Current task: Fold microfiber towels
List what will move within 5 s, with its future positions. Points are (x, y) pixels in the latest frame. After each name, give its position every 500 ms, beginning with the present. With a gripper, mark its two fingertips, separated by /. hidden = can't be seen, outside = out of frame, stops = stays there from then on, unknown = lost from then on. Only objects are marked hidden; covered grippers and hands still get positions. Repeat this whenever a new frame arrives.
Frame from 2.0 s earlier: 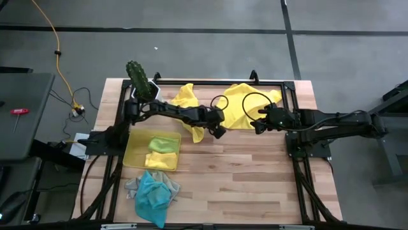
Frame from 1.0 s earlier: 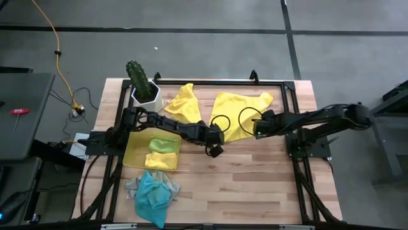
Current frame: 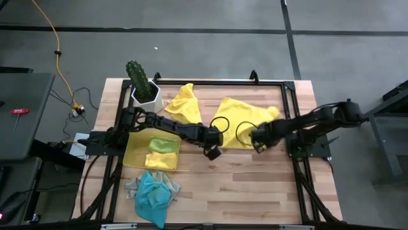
yellow microfiber towel: (240, 125) (238, 133) (236, 141) (234, 147) (234, 148) (237, 152) (239, 156) (237, 157) stops
robot's left gripper: (209, 146)/(209, 146) (207, 161)/(207, 161) (203, 171)/(203, 171) (208, 159)/(208, 159) (215, 148)/(215, 148) (212, 153)/(212, 153) (212, 154)/(212, 154) (207, 176)/(207, 176) (199, 184)/(198, 189) (201, 180)/(199, 187) (199, 181)/(198, 185)
robot's right gripper: (269, 143)/(269, 143) (279, 166)/(279, 166) (273, 175)/(273, 175) (262, 162)/(262, 162) (261, 169)/(261, 169) (273, 181)/(273, 181) (274, 178)/(274, 178) (267, 174)/(267, 174) stops

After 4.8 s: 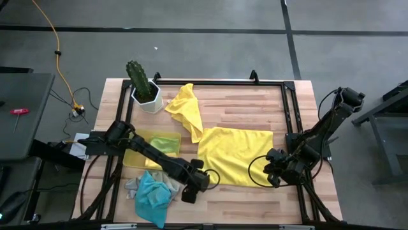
yellow microfiber towel: (236, 157) (236, 157) (236, 158) (236, 158) (236, 158) (234, 162) (233, 167) (234, 167) stops
robot's left gripper: (200, 182)/(198, 189) (198, 183)/(198, 184) (198, 184)/(198, 184) (198, 185)/(198, 185) (199, 185)/(199, 185) (198, 188)/(198, 188) (193, 203)/(193, 203) (197, 186)/(197, 186) (202, 164)/(202, 164) (200, 155)/(200, 155) (200, 151)/(200, 152)
robot's right gripper: (264, 172)/(264, 172) (267, 186)/(267, 185) (272, 194)/(271, 187) (273, 189)/(272, 183) (272, 191)/(271, 185) (272, 187)/(272, 185) (275, 197)/(275, 197) (273, 189)/(273, 189) (273, 164)/(273, 164) (270, 155)/(270, 155) (268, 153)/(268, 153)

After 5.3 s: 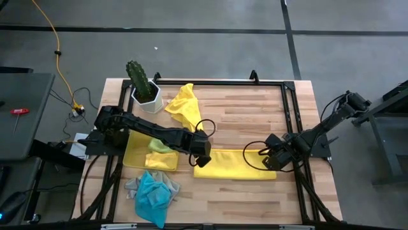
yellow microfiber towel: (235, 164) (235, 164) (235, 164) (235, 164) (235, 164) (235, 164) (235, 165) (233, 169) (231, 174) (232, 171) (233, 167)
robot's left gripper: (199, 146)/(201, 149) (202, 167)/(201, 173) (200, 174)/(200, 179) (199, 175)/(198, 181) (199, 176)/(198, 181) (199, 176)/(198, 181) (194, 177)/(193, 179) (186, 186)/(186, 186) (187, 184)/(187, 184) (193, 173)/(193, 173) (196, 162)/(196, 162)
robot's right gripper: (268, 153)/(270, 151) (265, 171)/(267, 164) (265, 172)/(267, 165) (266, 185)/(265, 177) (271, 180)/(269, 172) (273, 182)/(271, 175) (271, 178)/(271, 178) (268, 189)/(268, 188) (269, 183)/(269, 183) (267, 171)/(267, 171) (270, 164)/(270, 164)

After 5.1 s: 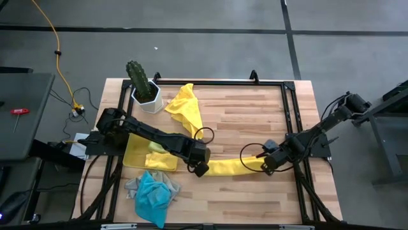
robot's left gripper: (196, 162)/(196, 162) (192, 158)/(193, 160) (197, 152)/(199, 158) (201, 161)/(201, 165) (204, 162)/(204, 163) (204, 170)/(204, 170) (203, 170)/(203, 170) (202, 169)/(202, 169) (205, 164)/(205, 164) (205, 163)/(205, 163) (209, 166)/(209, 166)
robot's right gripper: (270, 163)/(270, 163) (270, 161)/(272, 159) (270, 160)/(278, 156) (272, 163)/(280, 160) (268, 166)/(277, 163) (267, 165)/(276, 162) (264, 164)/(273, 162) (269, 159)/(270, 158) (275, 166)/(275, 166) (273, 166)/(273, 166) (254, 164)/(254, 164)

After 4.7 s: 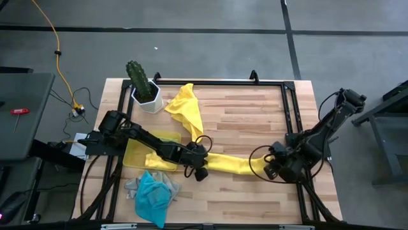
yellow microfiber towel: (236, 164) (228, 163) (220, 163) (212, 162) (210, 162) (209, 162) (212, 161) (221, 161) (236, 162) (243, 162) (239, 162)
robot's left gripper: (207, 164)/(207, 164) (211, 169)/(211, 169) (197, 161)/(197, 161) (197, 163)/(197, 163) (196, 164)/(196, 164) (196, 164)/(196, 164) (200, 164)/(200, 164) (205, 166)/(205, 166) (220, 170)/(220, 170) (232, 166)/(232, 166) (216, 171)/(216, 171)
robot's right gripper: (268, 166)/(268, 166) (244, 162)/(244, 162) (226, 162)/(226, 162) (217, 164)/(217, 164) (213, 163)/(213, 163) (213, 163)/(213, 163) (220, 161)/(220, 161) (233, 158)/(233, 158) (256, 156)/(256, 156) (260, 154)/(260, 154) (250, 162)/(250, 162)

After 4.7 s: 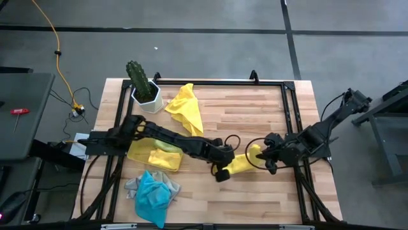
yellow microfiber towel: (242, 161) (236, 162) (230, 163) (226, 164) (227, 165) (228, 166) (229, 166) (228, 166) (227, 166) stops
robot's left gripper: (228, 164)/(228, 164) (210, 175)/(210, 175) (208, 167)/(208, 167) (214, 168)/(214, 168) (215, 168)/(215, 168) (209, 166)/(209, 166) (227, 165)/(227, 165) (217, 169)/(217, 169) (211, 163)/(211, 163) (198, 156)/(198, 156) (178, 138)/(178, 138)
robot's right gripper: (257, 156)/(257, 156) (246, 165)/(246, 165) (239, 169)/(239, 169) (229, 166)/(229, 166) (222, 168)/(223, 166) (234, 168)/(236, 160) (244, 170)/(244, 167) (252, 170)/(252, 169) (258, 173)/(259, 170) (246, 167)/(253, 163) (236, 169)/(244, 167)

